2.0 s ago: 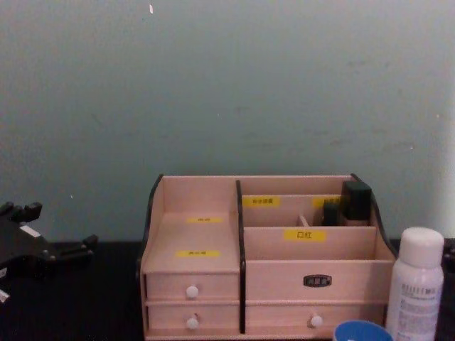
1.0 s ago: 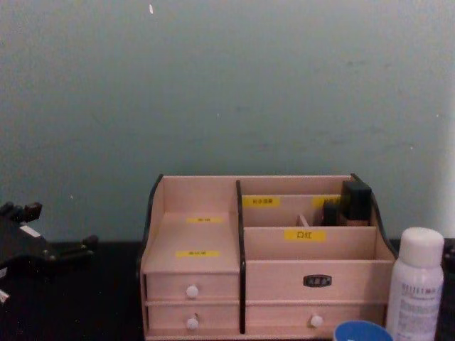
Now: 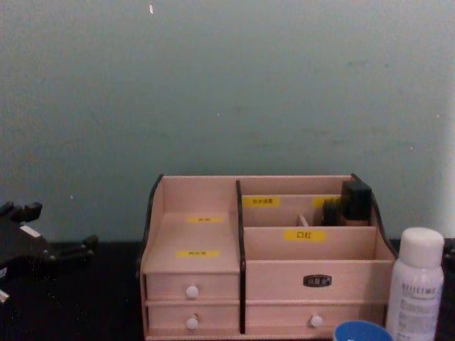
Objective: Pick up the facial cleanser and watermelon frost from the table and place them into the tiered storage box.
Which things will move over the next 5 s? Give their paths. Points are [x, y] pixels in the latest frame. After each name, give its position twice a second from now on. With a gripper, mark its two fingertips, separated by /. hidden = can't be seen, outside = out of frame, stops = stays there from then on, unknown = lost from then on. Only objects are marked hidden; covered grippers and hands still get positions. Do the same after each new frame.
white spray bottle: [416, 296] [416, 296] [416, 296] [416, 296] [416, 296] [416, 296] [416, 296] [416, 296] [415, 255] [413, 215] [402, 180]
robot's right gripper: [444, 246]/outside [445, 251]/outside outside outside [419, 300]/outside [394, 294]/[441, 269] [390, 294]/[437, 270] [396, 289]/[429, 272] [401, 285]/[429, 271] [420, 224]/[447, 211] [385, 153]/[412, 144]

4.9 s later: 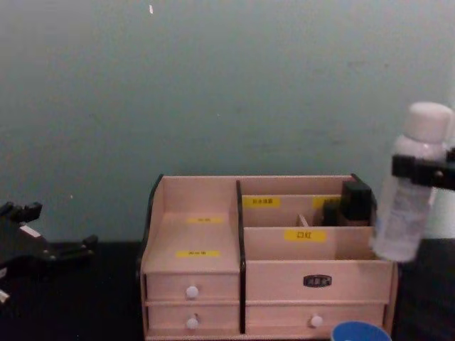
white spray bottle: [412, 183] [363, 170] [313, 157] [291, 162] [287, 179] [284, 195] [280, 203] [275, 205] [272, 207] stops
robot's right gripper: [397, 162]/[424, 152] [337, 132]/[362, 124] [288, 133]/[313, 126] [275, 144]/[299, 137] [269, 161]/[294, 153] [272, 184]/[296, 176] [272, 190]/[296, 182] [267, 191]/[300, 181] [264, 192]/[305, 179] [274, 184]/[315, 171] [311, 236]/[348, 214]

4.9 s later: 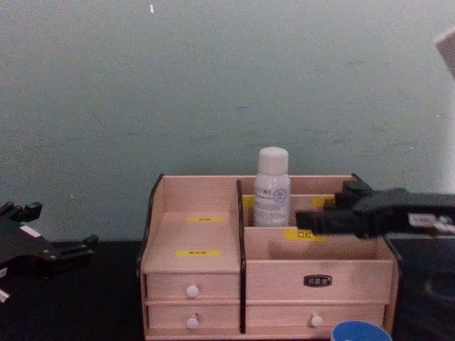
frosted jar with blue lid: [360, 338] [360, 338] [360, 338] [360, 338] [360, 338] [360, 338] [359, 339] [358, 339] [350, 324] [316, 275] [277, 217]
robot's right gripper: [301, 220]/[339, 200] [337, 302]/[372, 269] outside/[381, 304] outside/[385, 319] outside/[381, 325] outside/[380, 328] outside/[377, 331] outside/[375, 333] [350, 332]/[372, 303] [324, 251]/[347, 227] [275, 203]/[299, 183]

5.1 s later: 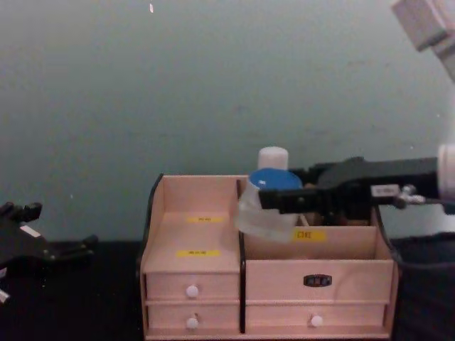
frosted jar with blue lid: [269, 206] [220, 191] [200, 202] [198, 217] [198, 222] stops
robot's right gripper: [264, 197]/[288, 177] [214, 184]/[240, 167] [193, 194]/[219, 179] [190, 210]/[216, 194] [189, 211]/[219, 193] [186, 213]/[222, 190] [190, 167]/[228, 148] [240, 93]/[280, 81] [361, 94]/[408, 83] [407, 169]/outside [418, 224]/outside

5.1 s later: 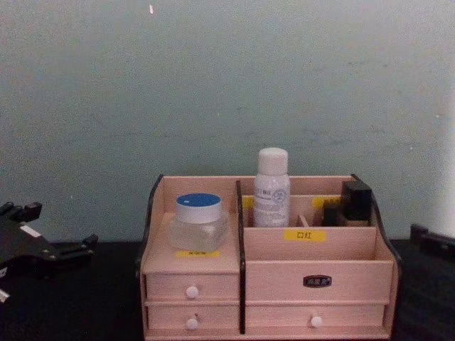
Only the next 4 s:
robot's right gripper: [417, 234]/outside [414, 254]/outside stops

